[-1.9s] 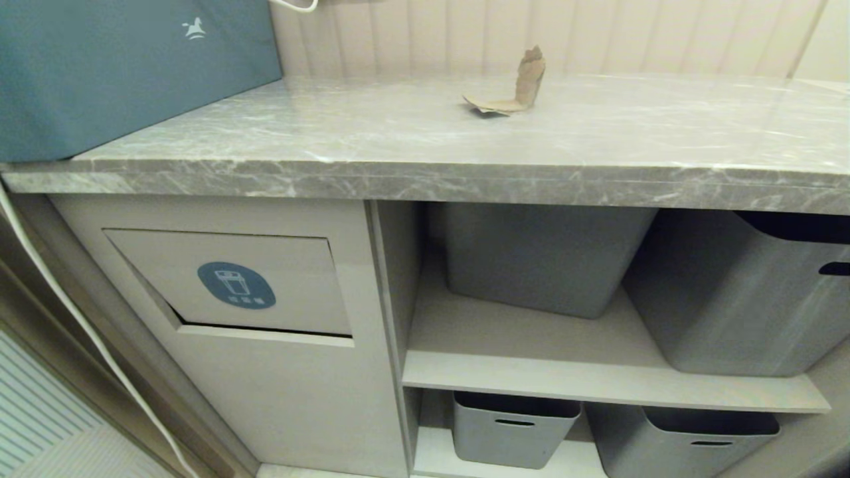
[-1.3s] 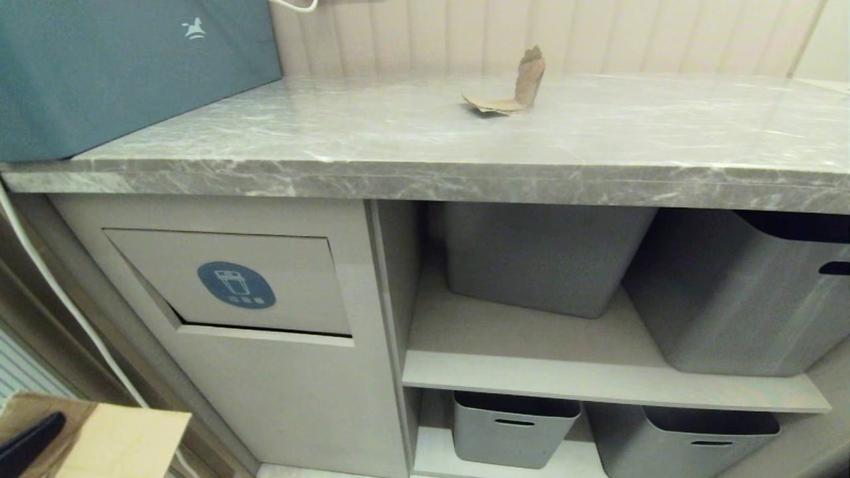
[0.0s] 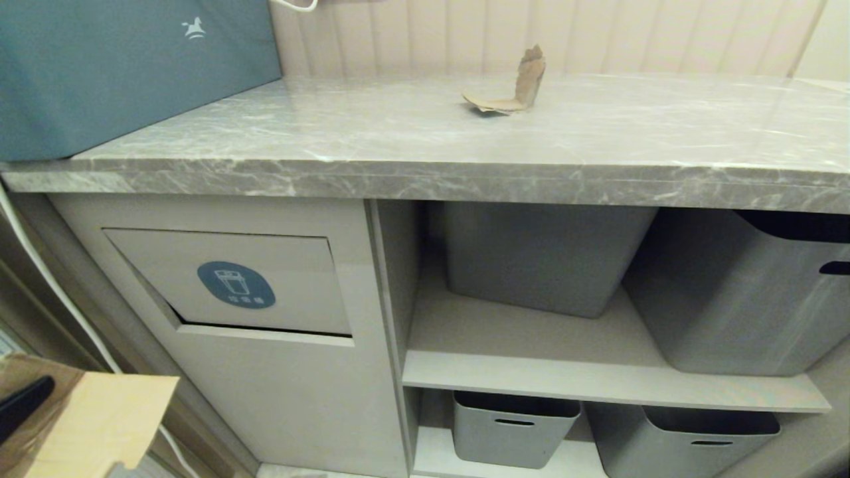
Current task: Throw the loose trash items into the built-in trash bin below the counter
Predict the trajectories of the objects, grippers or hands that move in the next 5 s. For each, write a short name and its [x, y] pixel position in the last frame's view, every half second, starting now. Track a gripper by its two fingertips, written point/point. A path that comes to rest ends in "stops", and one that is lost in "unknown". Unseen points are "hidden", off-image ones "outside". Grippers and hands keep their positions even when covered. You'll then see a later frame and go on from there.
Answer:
brown cardboard scrap: [80, 425] [121, 396] [163, 368] [186, 328] [224, 310] [259, 324] hidden hidden hidden hidden hidden
robot's left gripper: [41, 365]/[44, 366] [77, 353]/[79, 353] [140, 336]/[142, 336] [161, 317]/[162, 317] [202, 283]/[203, 282] [228, 285]/[235, 282] [222, 285]/[253, 272] [204, 300]/[245, 282] [132, 330]/[186, 310] [73, 389]/[122, 383] outside

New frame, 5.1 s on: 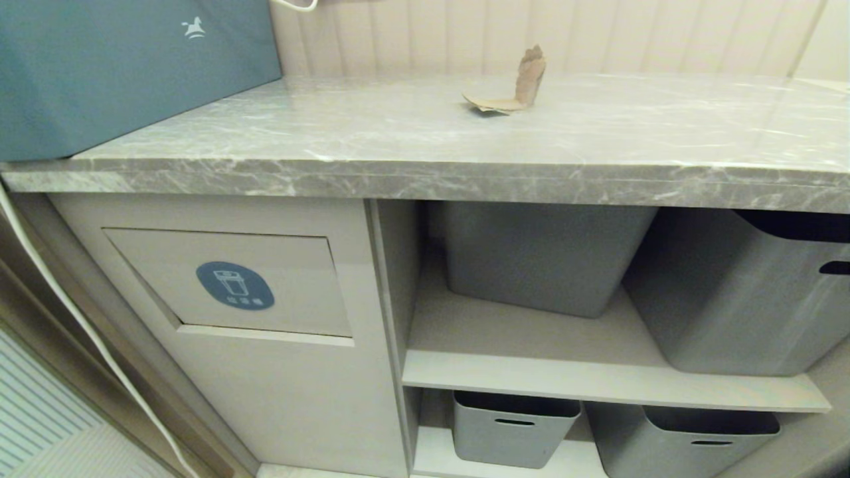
folded brown and teal cardboard scrap: [515, 90] [515, 90] [515, 90] [509, 128] [502, 167] [495, 215] [489, 253] [485, 284] [482, 304] [481, 315] [481, 315]
trash bin flap with blue sticker: [231, 281] [232, 281] [232, 280] [244, 302] [256, 326] [273, 356] [286, 380] [296, 401] [303, 414] [307, 421] [307, 421]
robot's left gripper: outside outside outside outside outside outside outside outside outside outside [50, 467]/[53, 468]

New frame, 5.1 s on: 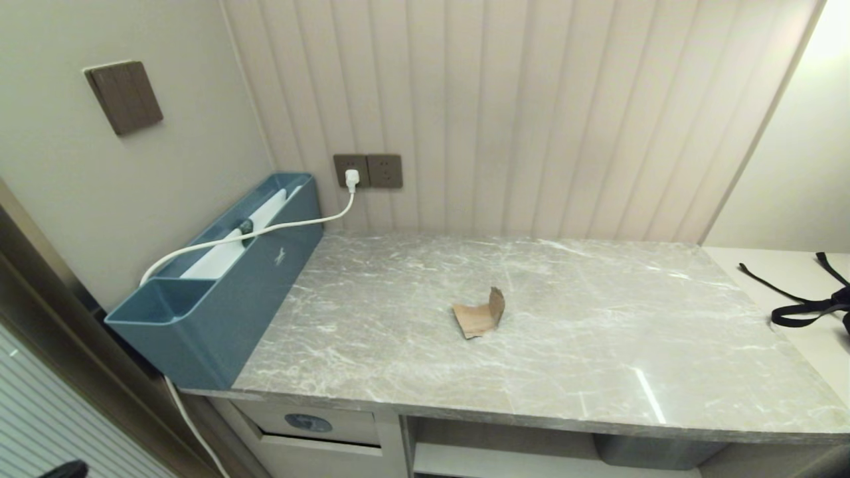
robot's left gripper: [75, 450]/[77, 451] [285, 333]/[287, 334] [445, 311]/[446, 312] [468, 265]/[470, 266] [478, 264]/[507, 271] [476, 269]/[517, 284] [485, 274]/[530, 294] [484, 276]/[532, 297] [476, 281]/[523, 302] [480, 285]/[509, 298] [495, 289]/[496, 290]

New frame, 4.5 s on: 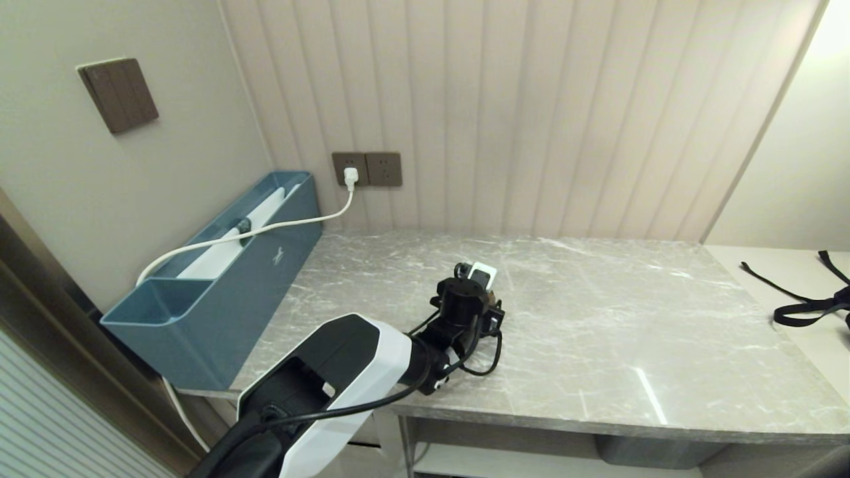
folded brown and teal cardboard scrap: [482, 311] hidden hidden [368, 215] [239, 305] [189, 357] [178, 381] [182, 385] [186, 378] [184, 350] [193, 325]
trash bin flap with blue sticker: [307, 421] [307, 421] [307, 421] [305, 418] [301, 410] [296, 399] [286, 382] [273, 358] [258, 329] [240, 296] [233, 282]
robot's left gripper: [480, 286]/[509, 298] [495, 288]/[496, 289] [485, 237]/[486, 237] [381, 188]/[382, 189] [230, 289]/[232, 289] [181, 336]/[183, 336] [175, 370]/[177, 370] [181, 373]/[183, 373] [188, 369]/[190, 368] [174, 329]/[176, 329] [189, 324]/[191, 323]

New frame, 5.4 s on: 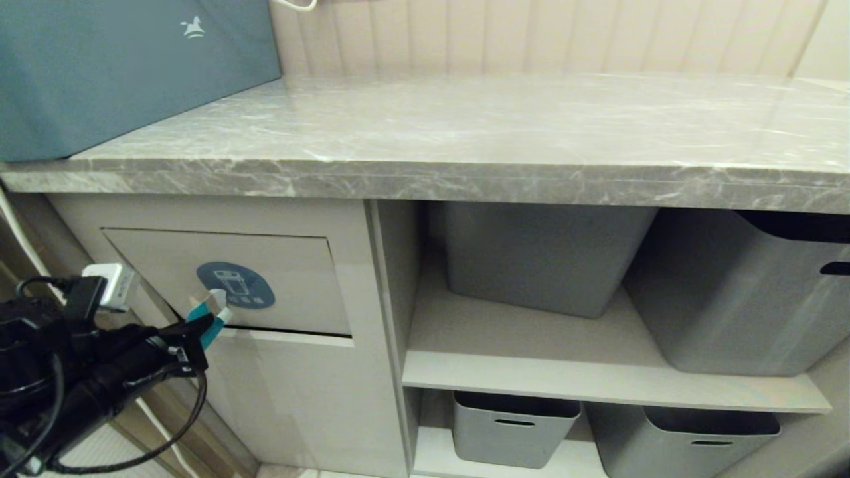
folded brown and teal cardboard scrap: [206, 319] [226, 300] [247, 281] hidden hidden hidden hidden hidden hidden hidden hidden
trash bin flap with blue sticker: [232, 280] [238, 267] [243, 254] [240, 265] [236, 274] [234, 277] stops
robot's left gripper: [206, 310]/[208, 310] [224, 293]/[226, 293] [246, 275]/[247, 275] [237, 283]/[267, 282] [223, 293]/[270, 292] [178, 328]/[224, 328] [144, 357]/[146, 357] outside outside outside outside

